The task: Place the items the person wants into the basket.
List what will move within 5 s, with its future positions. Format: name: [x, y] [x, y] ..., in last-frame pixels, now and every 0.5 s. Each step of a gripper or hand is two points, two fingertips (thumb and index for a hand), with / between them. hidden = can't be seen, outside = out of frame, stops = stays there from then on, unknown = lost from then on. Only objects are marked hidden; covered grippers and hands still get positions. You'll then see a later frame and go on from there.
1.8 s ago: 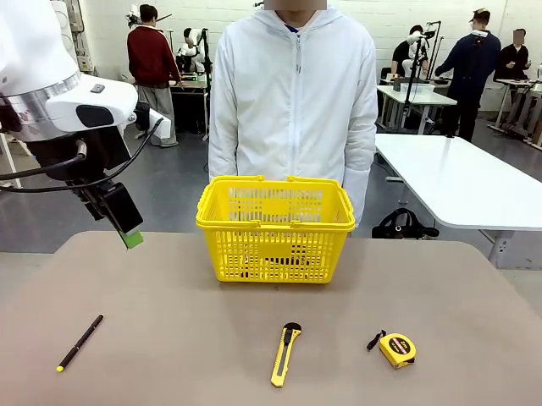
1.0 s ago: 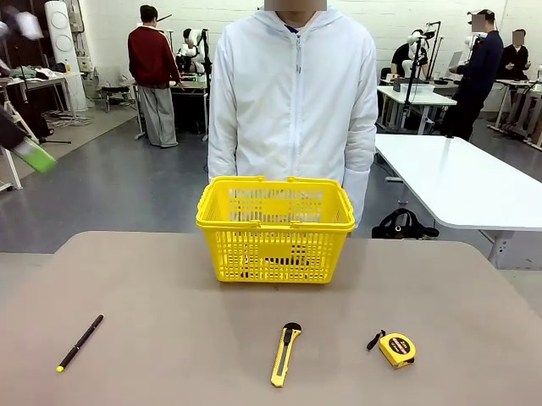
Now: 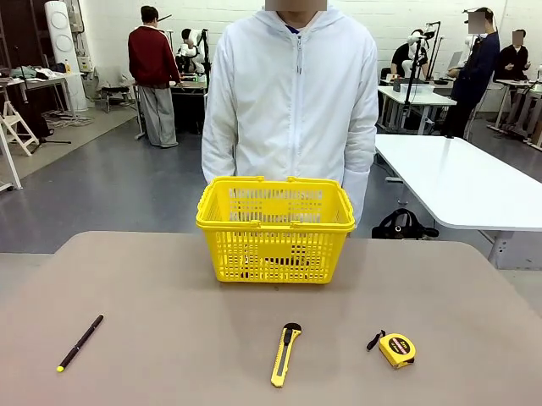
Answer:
human hand: outside [257, 145]/[270, 145] [156, 244]/[122, 262] [155, 251]/[120, 271] [155, 255]/[120, 275] [156, 256]/[122, 276] stops
robot's left gripper: outside outside outside outside outside [58, 283]/[36, 256] [86, 308]/[58, 289] [88, 312]/[59, 296] [89, 313]/[59, 297] [98, 318]/[62, 303] [99, 332]/[63, 319]

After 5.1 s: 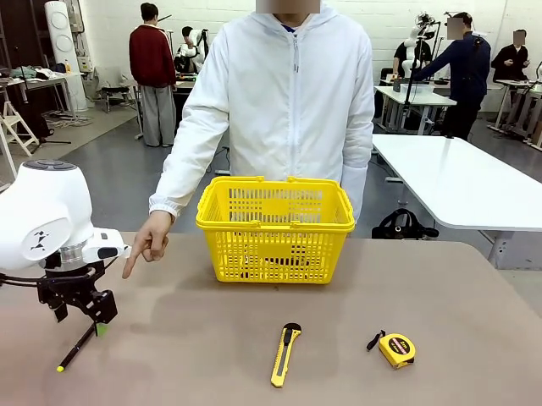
black pen with yellow end: [80, 343] [80, 343] [80, 343] [79, 343] [79, 343] [77, 311] [75, 271] [73, 231] [73, 212] [82, 205] [190, 190]
robot's left gripper: [100, 333]/[64, 320] [104, 335]/[68, 322] [103, 335]/[76, 325] [95, 336]/[85, 333] [94, 334]/[88, 332] [92, 333]/[88, 332] [85, 301]/[81, 299] [89, 224]/[85, 222] [92, 205]/[88, 203] [95, 204]/[92, 202] [209, 183]/[207, 181]

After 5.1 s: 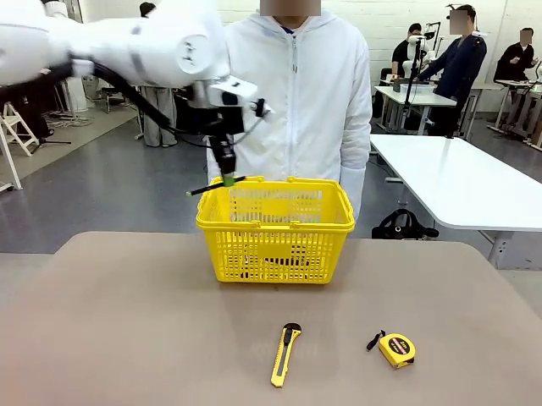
black pen with yellow end: [216, 186] [246, 209] [249, 237] [252, 259] stops
robot's left gripper: [227, 185]/[225, 183] [258, 209]/[258, 207] [259, 225]/[258, 214] [258, 225]/[258, 208] [259, 225]/[258, 208] [241, 197]/[239, 180] [147, 193]/[145, 171] [113, 229]/[114, 200] [114, 231]/[115, 202] [105, 222]/[107, 195] outside/[9, 128]

